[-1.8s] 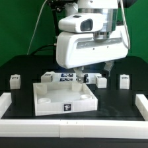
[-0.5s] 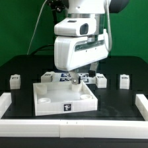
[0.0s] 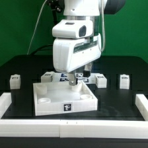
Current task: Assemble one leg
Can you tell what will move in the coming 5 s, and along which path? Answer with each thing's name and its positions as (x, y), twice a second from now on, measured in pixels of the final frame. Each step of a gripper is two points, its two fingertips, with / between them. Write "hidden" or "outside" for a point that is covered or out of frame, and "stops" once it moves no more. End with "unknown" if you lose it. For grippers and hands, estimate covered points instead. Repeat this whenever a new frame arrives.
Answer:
white square tabletop: (65, 97) (65, 97) (65, 97) (65, 97) (65, 97) (65, 99) (66, 100) (73, 101) (101, 106) (112, 108) (112, 108)
gripper: (74, 84)/(85, 77) (75, 84)/(74, 77) (76, 85)/(74, 78) (68, 84)/(63, 77) (66, 93)/(62, 84) (65, 89)/(63, 86) (64, 88)/(64, 87) (72, 89)/(72, 88) (98, 94)/(98, 93) (112, 97)/(112, 96) (113, 99)/(111, 95)

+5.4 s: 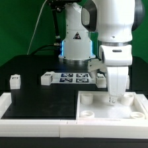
gripper: (113, 102)/(111, 93) (113, 92)/(112, 83) (110, 80)/(112, 73) (103, 77)/(120, 74) (109, 75)/(130, 75) (110, 74)/(130, 74) (115, 70)/(135, 71) (113, 76)/(132, 77) (116, 80)/(135, 81) (115, 81)/(131, 82) (119, 81)/(127, 82)

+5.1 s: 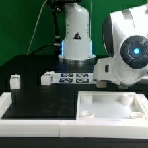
white table leg with tags: (123, 81) (124, 76) (125, 70) (128, 65) (141, 63) (141, 68) (139, 73) (137, 78) (137, 84) (137, 89) (139, 95)
gripper: (119, 81)/(127, 82) (119, 65)/(128, 66) (121, 61)/(131, 61) (120, 65)/(130, 64) (137, 58)/(147, 56) (131, 63)/(142, 62) (134, 64)/(145, 63) (130, 71)/(142, 70) (131, 75)/(143, 74) (132, 81)/(144, 80) (132, 88)/(144, 87)

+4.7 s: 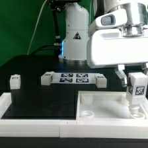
white table leg with tags: (137, 92) (139, 97) (138, 100) (139, 100) stops
gripper: (130, 85)/(142, 84) (133, 89)/(145, 88) (131, 94)/(143, 93) (125, 94)/outside (125, 90)/outside (128, 84)/outside (122, 84)/outside (125, 88)/outside (125, 90)/outside (132, 90)/(145, 89) (133, 89)/(147, 92)

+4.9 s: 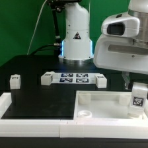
white table leg with tags: (139, 101) (141, 101) (141, 101) (141, 101) (141, 101) (142, 101) (141, 101) stops
gripper: (133, 89)/(147, 91) (141, 88)/outside (133, 86)/outside (129, 91)/outside (129, 94)/outside (136, 92)/outside (137, 91)/(147, 97) (133, 88)/outside (125, 92)/outside (128, 95)/outside (135, 93)/outside

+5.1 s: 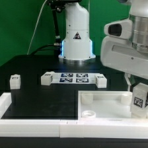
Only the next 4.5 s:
gripper: (135, 92)/outside (138, 91)/(146, 98) (131, 90)/outside (125, 95)/outside (129, 96)/outside (135, 94)/outside (136, 93)/(144, 99) (131, 90)/outside (127, 95)/outside (133, 96)/outside

